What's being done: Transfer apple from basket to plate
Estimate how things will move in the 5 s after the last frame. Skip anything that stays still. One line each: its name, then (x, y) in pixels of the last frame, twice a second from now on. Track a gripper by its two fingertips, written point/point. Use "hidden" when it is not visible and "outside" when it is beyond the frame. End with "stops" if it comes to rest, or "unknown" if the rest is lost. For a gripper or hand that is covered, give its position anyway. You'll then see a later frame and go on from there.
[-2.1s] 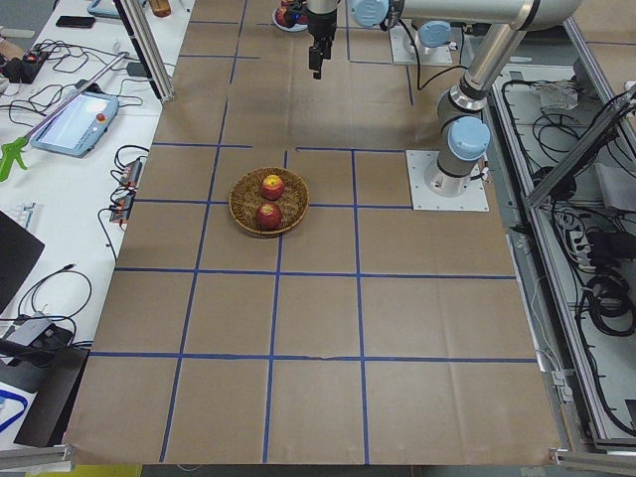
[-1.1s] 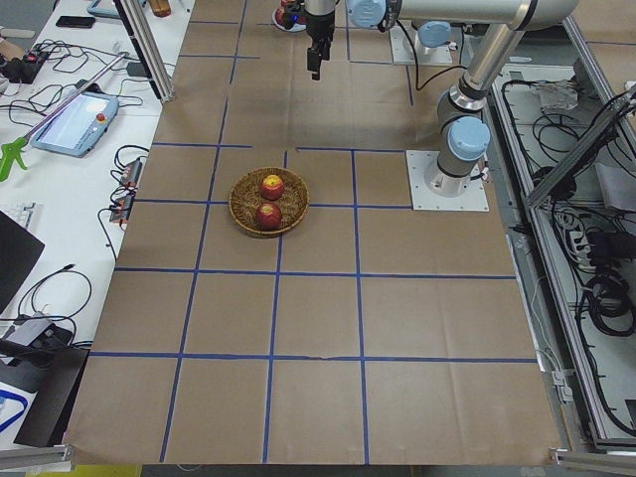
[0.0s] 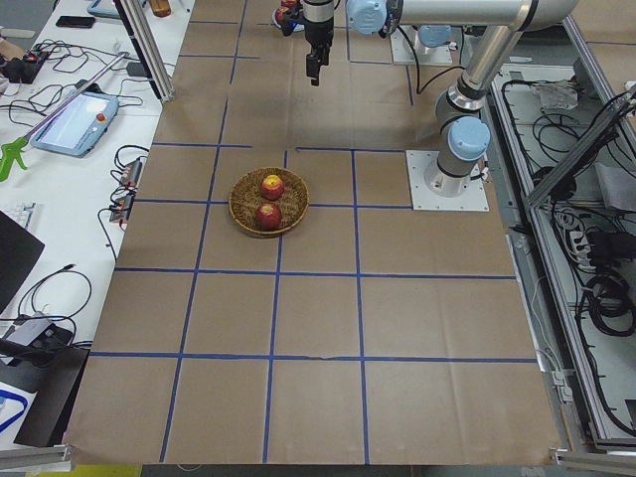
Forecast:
red and yellow apple: (272, 187) (272, 187) (272, 187) (272, 187) (272, 187) (274, 165) (277, 138) (279, 112) (281, 104) (284, 99) (286, 94)
robot's left gripper: (316, 85)/(325, 67) (301, 115)/(310, 95) (276, 166)/(289, 146) (270, 188)/(283, 169) (267, 197)/(280, 178) (269, 192)/(277, 180) (267, 159)/(275, 148) (275, 122)/(279, 111) (283, 104)/(286, 95) (285, 102)/(286, 93) (286, 95)/(289, 79)

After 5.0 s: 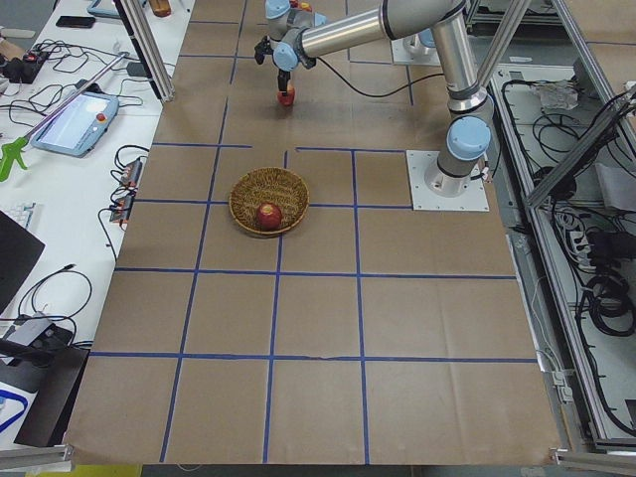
red and yellow apple: (286, 94) (286, 94) (286, 94) (286, 94) (286, 94) (286, 94) (284, 86) (280, 67) (280, 45) (283, 31) (285, 17)
robot's left gripper: (286, 96)/(289, 80) (287, 79)/(293, 62) (308, 76)/(315, 56) (317, 85)/(326, 65) (318, 85)/(327, 65) (320, 78)/(329, 59) (322, 76)/(331, 57) (320, 78)/(329, 59) (318, 75)/(328, 56) (315, 79)/(324, 60) (315, 79)/(324, 60)
robot's right gripper: outside outside outside (297, 36)/(299, 22) (296, 83)/(298, 68) (295, 101)/(298, 86) (287, 105)/(289, 93) (282, 86)/(284, 78) (285, 27)/(286, 19) outside (298, 1)/outside

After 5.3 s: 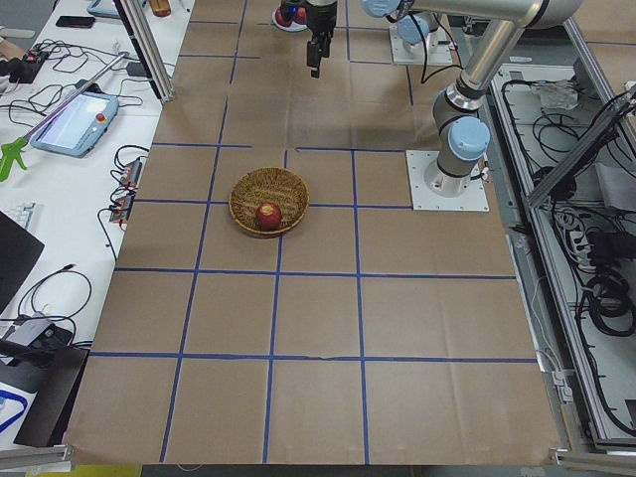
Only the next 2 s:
robot's right gripper: (298, 2)/outside outside outside outside outside

